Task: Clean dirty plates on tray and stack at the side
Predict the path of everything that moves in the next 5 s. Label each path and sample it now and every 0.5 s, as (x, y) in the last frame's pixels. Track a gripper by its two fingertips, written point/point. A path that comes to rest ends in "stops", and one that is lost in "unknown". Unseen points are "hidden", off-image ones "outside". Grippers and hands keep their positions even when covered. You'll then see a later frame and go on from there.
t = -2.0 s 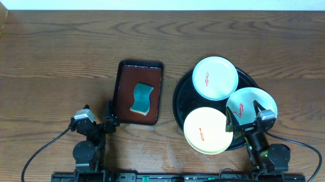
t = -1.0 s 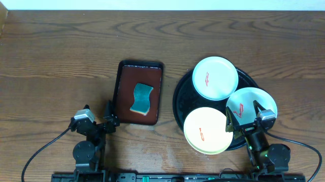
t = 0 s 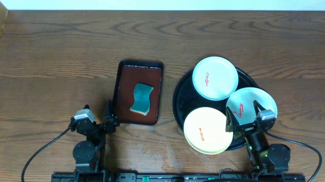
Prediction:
yellow plate: (208, 130) (208, 130) (208, 130) (208, 130) (208, 130) (207, 129) (205, 127) (204, 120) (204, 118) (202, 117) (201, 116)
robot's left gripper: (88, 106)/(109, 101) (91, 103)/(112, 101) (91, 90)/(113, 88) (105, 91)/(125, 85) (126, 97)/(147, 98) (124, 95)/(145, 95) stops
robot's right gripper: (228, 107)/(253, 102) (227, 107)/(252, 101) (228, 105)/(255, 95) (222, 89)/(245, 86) (222, 110)/(237, 111) (230, 132)/(239, 136) (227, 130)/(231, 132) (227, 116)/(227, 116) (217, 121)/(227, 123) (222, 125)/(227, 126) (222, 119)/(222, 119)

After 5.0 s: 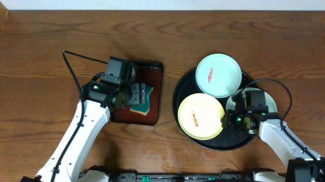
green and yellow sponge: (142, 99) (142, 99) (144, 100) (141, 99) (154, 94) (189, 115) (199, 115) (203, 109) (205, 114) (192, 104) (204, 108)
mint plate with red squiggle: (251, 110) (252, 110) (252, 110) (252, 110) (252, 110) (252, 110) (252, 111) (253, 112) (254, 112) (254, 115) (255, 116)
mint plate with red streak: (219, 75) (219, 75) (219, 75) (219, 75) (219, 75) (219, 75) (221, 74) (224, 74) (224, 74) (228, 75) (231, 75)
robot's left gripper: (123, 93)/(144, 93) (125, 98)/(144, 97) (143, 99)/(145, 99) (139, 99)/(141, 99) (157, 89)/(158, 89) (197, 115)/(198, 115) (183, 108)/(184, 108) (204, 109)/(205, 109) (205, 117)/(206, 117) (186, 99)/(188, 100) (210, 114)/(211, 114)

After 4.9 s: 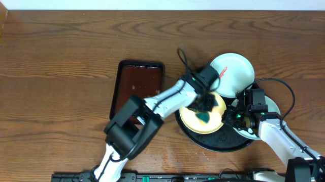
green and yellow sponge: (206, 110) (195, 102) (185, 95) (165, 90) (137, 91) (135, 95) stops
yellow plate: (203, 111) (203, 111) (203, 111) (205, 109) (210, 103) (211, 101) (209, 93) (209, 93) (208, 95) (205, 97) (208, 95)
robot's left gripper: (207, 110)/(208, 110) (209, 117)/(210, 118) (184, 100)/(185, 100) (153, 78)/(155, 78) (133, 85)/(140, 84) (130, 82)/(141, 80) (124, 80)/(145, 78) stops
robot's right gripper: (224, 116)/(224, 116) (224, 116)/(224, 116) (224, 116)/(224, 116) (226, 117)/(226, 117) (234, 102)/(234, 102) (230, 97)/(230, 97) (230, 88)/(230, 88) (231, 88)/(231, 88) (227, 90)/(227, 90) (222, 91)/(222, 91) (224, 90)/(224, 90)

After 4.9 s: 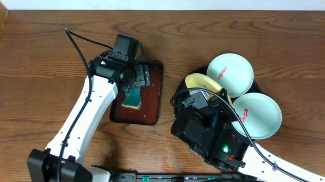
yellow plate: (209, 95) (204, 94) (254, 92) (304, 90) (300, 94) (299, 97) stops
mint plate with red squiggle: (255, 116) (255, 116) (255, 116) (255, 116) (255, 116) (255, 116) (255, 116) (255, 115) (244, 110) (237, 112) (236, 112)
mint plate with red streak: (230, 75) (230, 75) (230, 75) (230, 75) (230, 75) (230, 75) (230, 75) (229, 75) (218, 70) (213, 70) (213, 70)
robot's right gripper: (223, 90)/(223, 90) (226, 91)/(226, 91) (289, 88)/(289, 88) (323, 109)/(323, 109) (309, 91)/(315, 102) (279, 105)/(291, 112) (275, 121)/(282, 126) (278, 128)/(278, 128) (266, 106)/(266, 106) (229, 109)/(229, 109) (252, 109)/(260, 114)

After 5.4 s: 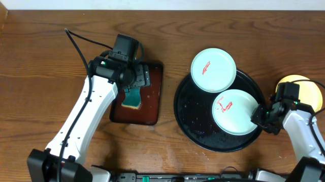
mint plate with red squiggle: (236, 112) (236, 112) (238, 115) (230, 106) (205, 109) (202, 119) (204, 114) (205, 111) stops
robot's left gripper: (124, 80)/(146, 78) (124, 80)/(146, 78) (124, 80)/(146, 78) (124, 80)/(146, 78) (124, 80)/(146, 78) (124, 80)/(146, 78) (123, 83)/(145, 80) (125, 94)/(140, 93) (135, 96)/(136, 96) (131, 90)/(146, 89) (137, 97)/(138, 97)
robot's right gripper: (253, 119)/(259, 124) (254, 123)/(257, 125) (261, 127)/(261, 127) (243, 105)/(243, 105) (227, 109)/(227, 109) (227, 119)/(227, 119) (223, 107)/(231, 108) (229, 104)/(237, 104) (230, 105)/(236, 105) (243, 102)/(250, 104) (241, 105)/(251, 107)

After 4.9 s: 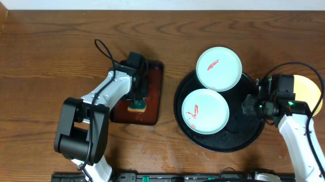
green and yellow sponge: (138, 98) (138, 90) (175, 90) (188, 97) (196, 107) (199, 109) (202, 110) (204, 110) (192, 101) (196, 102) (210, 105)
mint plate with red streak: (219, 69) (219, 69) (219, 69) (219, 69) (220, 69) (222, 69) (224, 69) (226, 69) stops
robot's left gripper: (137, 97)/(138, 97) (138, 86)/(139, 86) (176, 85)/(177, 85) (196, 97)/(197, 97) (202, 108)/(203, 108) (186, 98)/(187, 98) (205, 103)/(206, 103) (206, 109)/(208, 110) (183, 99)/(184, 99) (195, 99)/(196, 99) (215, 108)/(216, 108)
robot's right gripper: (243, 104)/(252, 107) (234, 106)/(241, 107) (225, 109)/(226, 109) (226, 109)/(226, 109) stops

